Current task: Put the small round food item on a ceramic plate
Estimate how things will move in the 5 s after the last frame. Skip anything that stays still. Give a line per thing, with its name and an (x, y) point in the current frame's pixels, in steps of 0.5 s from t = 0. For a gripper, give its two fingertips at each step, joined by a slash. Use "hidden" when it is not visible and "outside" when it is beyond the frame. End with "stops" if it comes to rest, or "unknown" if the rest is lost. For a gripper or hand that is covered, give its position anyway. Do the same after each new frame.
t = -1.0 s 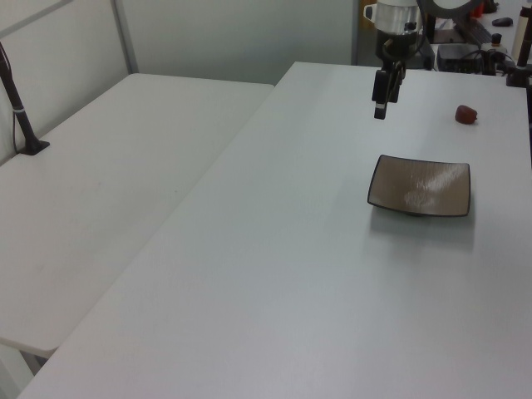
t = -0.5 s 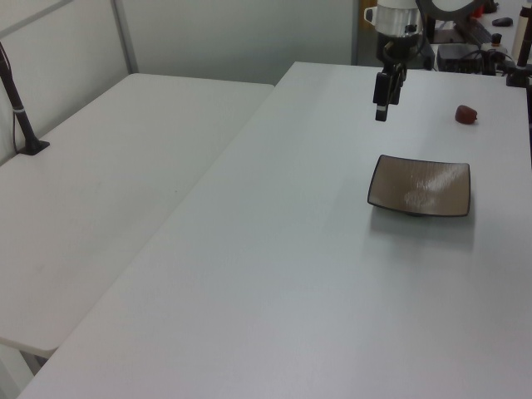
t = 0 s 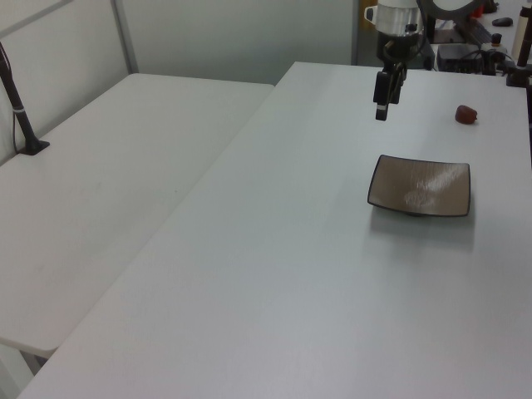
gripper: (394, 107)/(383, 123) (394, 107)/(383, 123) (397, 104)/(386, 119) (409, 88)/(396, 103) (438, 74)/(424, 89) (466, 68)/(447, 81) (483, 80)/(460, 92) (482, 95)/(459, 108) (474, 115)/(455, 127) (465, 120)/(459, 124) (465, 116)/(461, 118)

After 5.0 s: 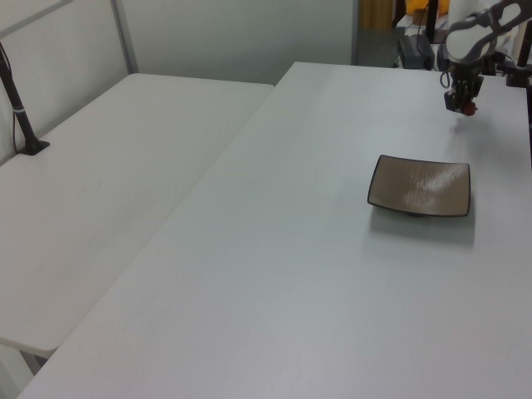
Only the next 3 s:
small reddish-brown round food item: (465, 107) (448, 99) (419, 117) (412, 136) (416, 159) (427, 194) (430, 201)
gripper: (465, 116)/(462, 118) (448, 107)/(445, 109) (417, 128)/(414, 130) (406, 145)/(404, 147) (418, 157)/(414, 166) (421, 144)/(411, 164) (417, 114)/(407, 133)

